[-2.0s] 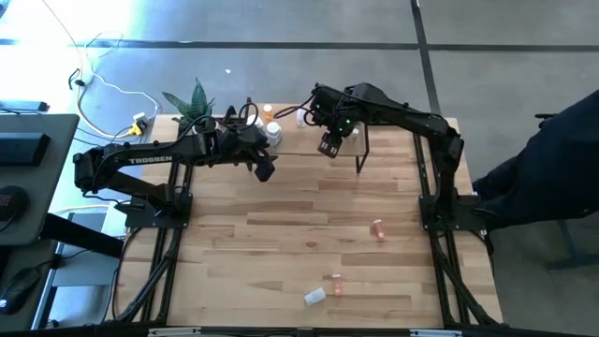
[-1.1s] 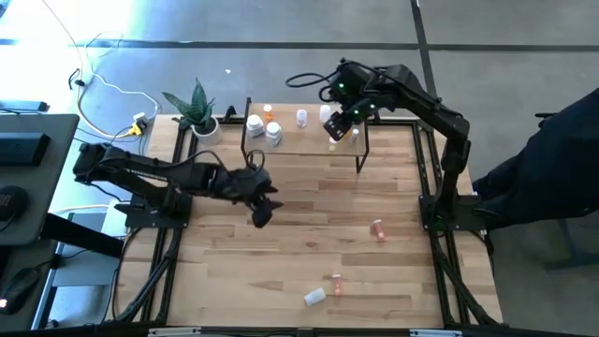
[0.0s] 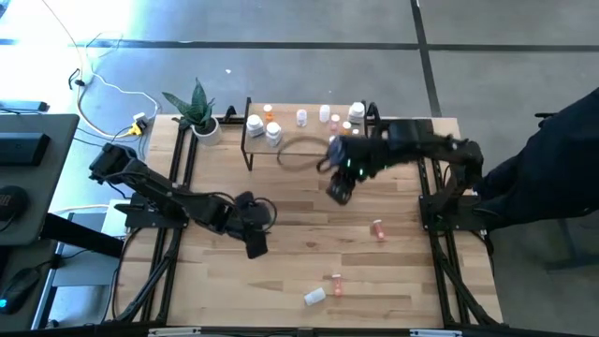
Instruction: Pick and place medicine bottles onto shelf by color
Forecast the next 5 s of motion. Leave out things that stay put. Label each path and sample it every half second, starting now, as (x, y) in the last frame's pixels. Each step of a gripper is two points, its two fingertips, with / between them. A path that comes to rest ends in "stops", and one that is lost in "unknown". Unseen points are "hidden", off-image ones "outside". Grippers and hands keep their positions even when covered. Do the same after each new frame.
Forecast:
pink bottle with white cap: (337, 285) (337, 285) (337, 285) (337, 285) (337, 285) (337, 285) (337, 285) (337, 285) hidden hidden (283, 195)
robot's left gripper: (267, 218)/(271, 233) (243, 197)/(249, 211) (236, 186)/(242, 200) (236, 187)/(242, 200) (236, 187)/(243, 200) (237, 186)/(243, 200) (237, 186)/(244, 199) (237, 186)/(244, 199) (238, 189)/(243, 203) (244, 172)/(250, 187) (244, 151)/(249, 166)
robot's right gripper: (332, 182)/(339, 173) (343, 227)/(350, 218) (345, 251)/(354, 244) (342, 262)/(353, 255) (334, 271)/(345, 266) (334, 280)/(344, 276) (332, 280)/(342, 277) (335, 280)/(341, 279) (324, 273)/(329, 271) (300, 236)/(304, 234) (280, 190)/(283, 187)

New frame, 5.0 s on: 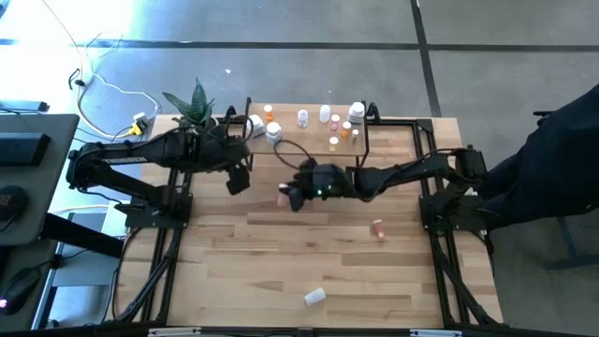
pink bottle with white cap: (283, 195) (285, 154) (289, 150) (293, 146) (297, 142) stops
robot's left gripper: (244, 151)/(249, 166) (244, 145)/(250, 158) (252, 142)/(258, 154) (252, 141)/(258, 154) (252, 141)/(258, 154) (252, 141)/(257, 154) (253, 155)/(258, 168) (254, 194)/(258, 208) (241, 202)/(245, 216) stops
robot's right gripper: (280, 190)/(283, 187) (281, 152)/(285, 148) (291, 139)/(295, 134) (291, 144)/(295, 138) (293, 141)/(297, 135) (292, 142)/(298, 133) (288, 137)/(295, 127) (287, 144)/(294, 134) (307, 187)/(314, 177) (344, 229)/(349, 219) (373, 226)/(380, 218)

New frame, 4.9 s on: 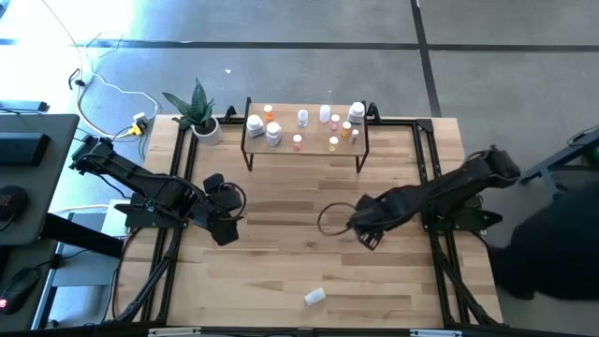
pink bottle with white cap: hidden (379, 229) (379, 229) (379, 229) hidden hidden (319, 181) (318, 163) (315, 155) (313, 147) (313, 143)
robot's left gripper: (239, 202)/(243, 217) (240, 197)/(245, 211) (240, 189)/(247, 203) (241, 188)/(247, 202) (240, 192)/(246, 206) (247, 187)/(250, 202) (263, 175)/(265, 190) (272, 160)/(273, 174) (271, 153)/(272, 167) stops
robot's right gripper: (372, 229)/(378, 220) (374, 219)/(383, 215) (372, 219)/(381, 215) (372, 227)/(381, 223) (371, 228)/(374, 226) (333, 212)/(336, 210) (315, 178)/(317, 176) (312, 161)/(315, 159) (301, 148)/(305, 146) (307, 143)/(311, 141) (309, 139)/(313, 137)

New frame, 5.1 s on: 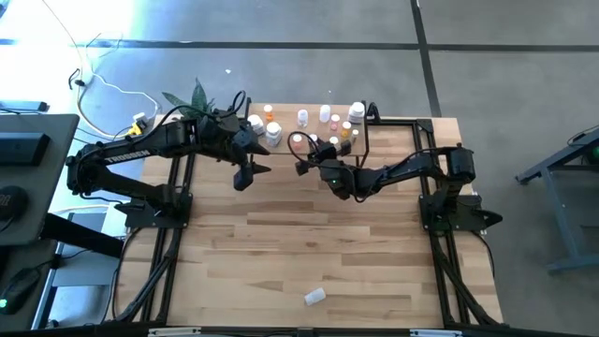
robot's left gripper: (270, 155)/(271, 169) (269, 155)/(270, 169) (269, 155)/(270, 169) (269, 155)/(270, 170) (268, 156)/(270, 170) (257, 160)/(258, 174) (259, 190)/(261, 204) (261, 224)/(263, 239) (245, 222)/(250, 236) (229, 209)/(236, 222) (224, 207)/(232, 219)
robot's right gripper: (309, 139)/(313, 137) (309, 139)/(317, 135) (308, 136)/(317, 133) (308, 134)/(317, 131) (306, 131)/(315, 127) (295, 142)/(304, 137) (293, 151)/(303, 146) (298, 140)/(309, 133) (293, 200)/(297, 188) (304, 245)/(302, 233) (305, 275)/(300, 261)

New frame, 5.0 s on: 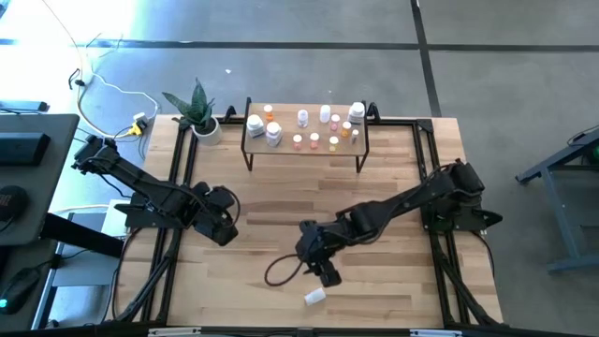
white medicine bottle: (314, 297) (314, 297) (314, 297) (314, 297) (308, 285) (298, 268) (287, 237) (282, 212) (279, 201) (278, 194) (277, 184)
robot's left gripper: (224, 207)/(232, 219) (224, 208)/(233, 219) (226, 209)/(235, 220) (226, 208)/(235, 219) (225, 211)/(233, 223) (235, 208)/(240, 221) (263, 210)/(261, 224) (277, 201)/(275, 215) (278, 191)/(277, 202) (277, 192)/(277, 201) (276, 180)/(277, 189)
robot's right gripper: (304, 273)/(299, 259) (322, 291)/(315, 278) (321, 301)/(314, 289) (321, 303)/(314, 292) (316, 296)/(313, 288) (302, 276)/(301, 268) (289, 243)/(291, 235) (283, 218)/(286, 210) (279, 205)/(283, 198) (279, 203)/(282, 196) (278, 191)/(283, 180)

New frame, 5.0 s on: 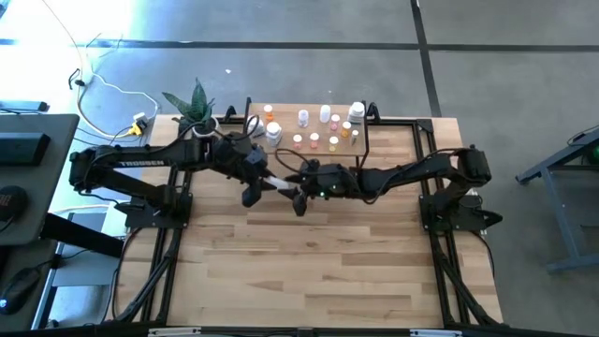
white medicine bottle: (277, 183) (266, 141) (254, 85) (259, 70) (274, 85) (284, 96) hidden hidden hidden hidden hidden
robot's left gripper: (276, 179)/(276, 187) (265, 137)/(267, 146) (247, 72)/(253, 81) (256, 68)/(262, 75) (271, 81)/(277, 87) (277, 102)/(283, 107) (280, 106)/(286, 112) (281, 111)/(287, 116) (280, 114)/(285, 121) (282, 116)/(286, 123) (284, 119)/(288, 126)
robot's right gripper: (278, 190)/(284, 179) (294, 159)/(301, 148) (303, 144)/(310, 134) (314, 123)/(322, 113) (319, 122)/(328, 112) stops

